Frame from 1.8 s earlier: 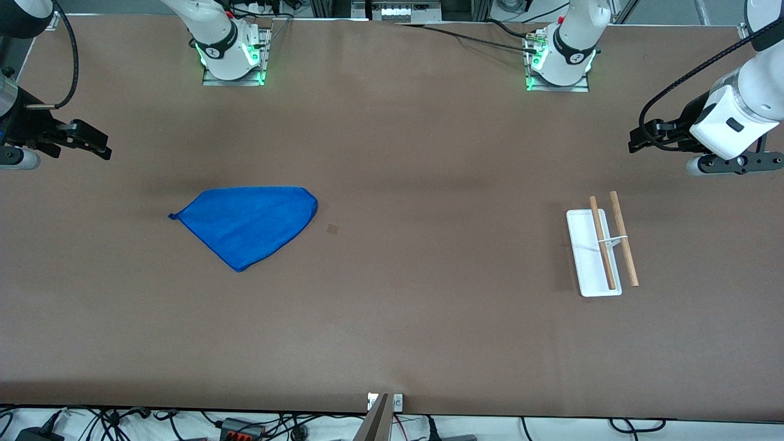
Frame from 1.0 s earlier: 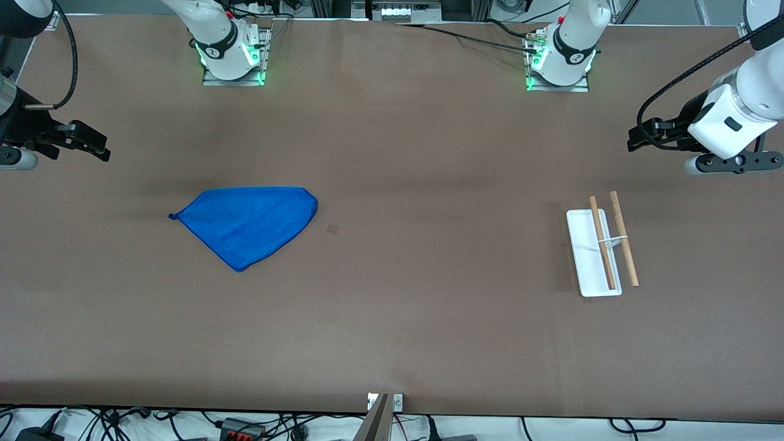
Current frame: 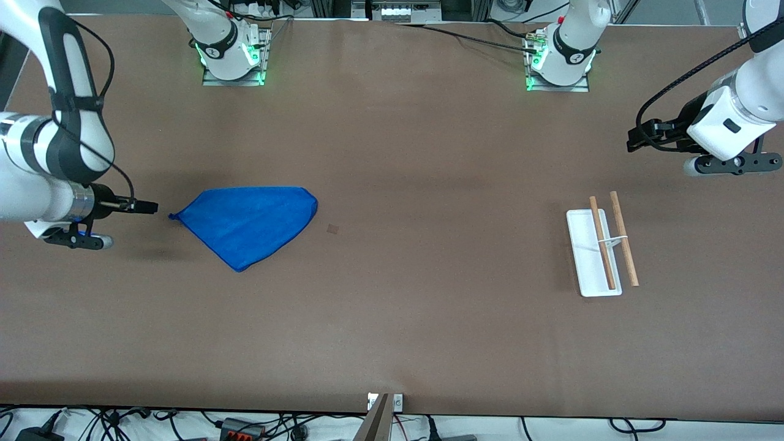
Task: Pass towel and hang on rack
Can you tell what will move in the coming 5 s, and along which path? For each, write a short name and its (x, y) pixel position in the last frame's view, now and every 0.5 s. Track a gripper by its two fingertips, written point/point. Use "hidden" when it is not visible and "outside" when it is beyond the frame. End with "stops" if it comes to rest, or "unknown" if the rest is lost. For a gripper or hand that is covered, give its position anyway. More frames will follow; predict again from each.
robot's right gripper: (123, 201)/(157, 207) (150, 205)/(174, 215) (165, 208)/(184, 220) (170, 205)/(187, 219) (175, 205)/(191, 218) (181, 207)/(197, 221) (184, 208)/(199, 222) (189, 211)/(201, 221) (198, 216)/(205, 222) (206, 222)/(206, 222) (196, 228)/(196, 228)

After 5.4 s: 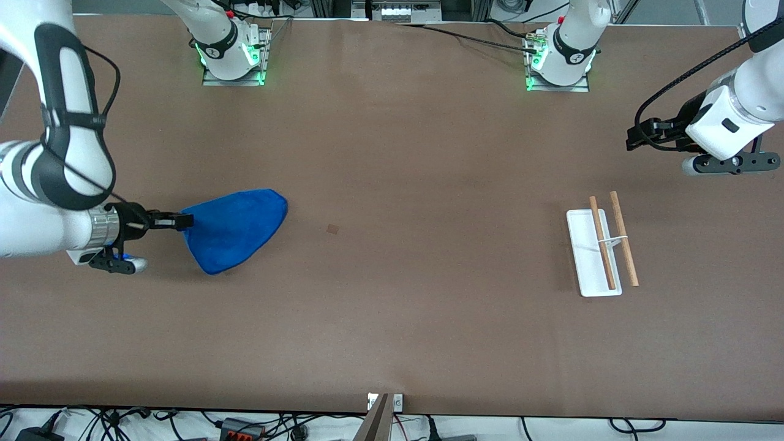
blue towel: (234, 228) (284, 219) (385, 190) (430, 172) (439, 167) (452, 162) (457, 159) (450, 160) stops
robot's left gripper: (629, 146)/(674, 144) (626, 144)/(670, 142) (615, 143)/(659, 144) (561, 175)/(587, 202) (522, 195)/(526, 229) (481, 186)/(481, 221) (452, 176)/(450, 212) (458, 168)/(453, 203) (459, 163)/(454, 199) (437, 161)/(434, 196) (431, 176)/(430, 185)
robot's right gripper: (190, 217)/(190, 217) (261, 191)/(261, 191) (392, 147)/(392, 147) (470, 124)/(470, 124) stops

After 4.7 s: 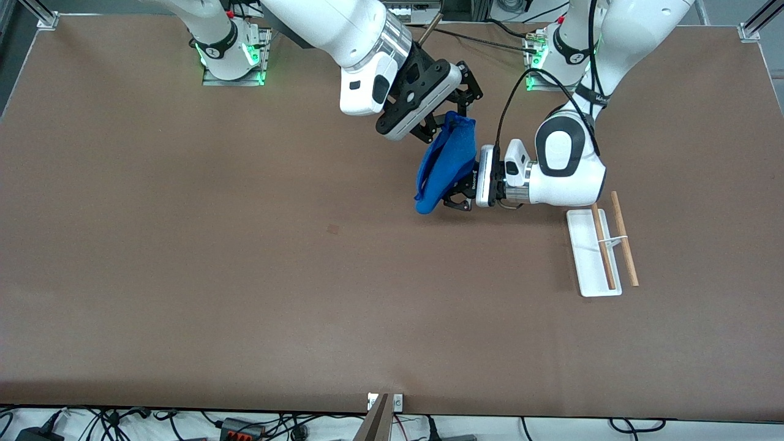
blue towel: (446, 162) (449, 162) (481, 184) (516, 200) (548, 191) (558, 188) (559, 186) (566, 190) (581, 207) (594, 222) (600, 231)
robot's left gripper: (431, 165)/(429, 191) (433, 182)/(433, 183) (469, 174)/(470, 175) (513, 169)/(514, 170) (553, 159)/(554, 160) (567, 155)/(568, 155) (565, 155)/(566, 155) (569, 161)/(570, 161) (579, 190)/(580, 190) (616, 205)/(617, 205) (645, 222)/(646, 223)
robot's right gripper: (475, 124)/(475, 124) (475, 124)/(475, 124) (465, 137)/(476, 128) (422, 163)/(463, 134) (307, 231)/(351, 216) (211, 248)/(256, 244) (124, 246)/(169, 252) (42, 224)/(93, 229) (49, 202)/(99, 205) (58, 182)/(105, 185) (53, 180)/(102, 183)

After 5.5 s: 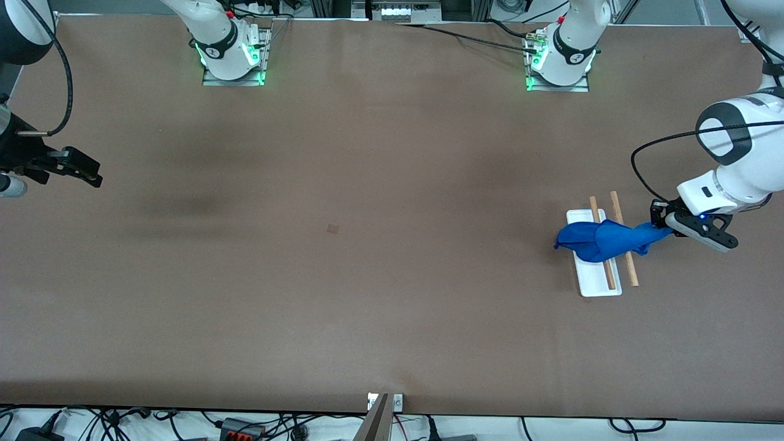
robot's left gripper: (652, 234)/(653, 234) (657, 238)/(657, 239) (655, 241)/(656, 241) (647, 236)/(664, 245) (643, 228)/(676, 246) (645, 220)/(679, 239) (646, 204)/(679, 221) (645, 176)/(680, 191) (664, 149)/(707, 154) (662, 137)/(707, 141) (654, 136)/(701, 138)
robot's right gripper: (48, 179)/(97, 183) (54, 178)/(103, 181) (57, 174)/(106, 176) stops

